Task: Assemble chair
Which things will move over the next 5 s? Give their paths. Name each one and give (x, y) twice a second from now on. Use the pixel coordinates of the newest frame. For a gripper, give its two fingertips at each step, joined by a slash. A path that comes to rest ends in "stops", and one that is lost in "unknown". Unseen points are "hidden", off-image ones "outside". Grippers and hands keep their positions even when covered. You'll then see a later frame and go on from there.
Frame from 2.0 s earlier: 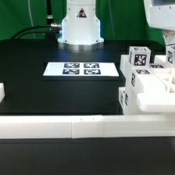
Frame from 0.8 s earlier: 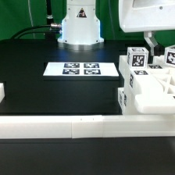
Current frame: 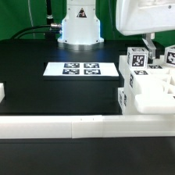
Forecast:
gripper: (159, 57)/outside (164, 58)/outside (169, 57)/outside (167, 56)/outside (170, 55)/outside (166, 55)/outside (159, 56)/outside (160, 56)/outside (167, 56)/outside (170, 55)/outside (167, 54)/outside

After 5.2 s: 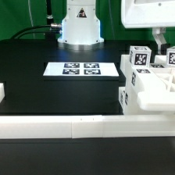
gripper: (168, 54)/outside (169, 54)/outside (159, 53)/outside (156, 54)/outside (157, 56)/outside (168, 56)/outside (169, 56)/outside (170, 55)/outside (171, 55)/outside (163, 53)/outside (162, 55)/outside

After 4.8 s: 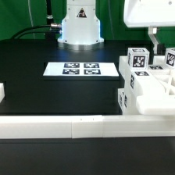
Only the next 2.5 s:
white chair assembly: (156, 87) (156, 87) (154, 87) (148, 84) (138, 83) (136, 83)
white tagged cube nut: (173, 58) (173, 58) (173, 58) (171, 58) (164, 58) (162, 58)
gripper: (163, 54)/outside (158, 56)/outside (169, 56)/outside (165, 55)/outside (156, 55)/(173, 56) (147, 40)/outside

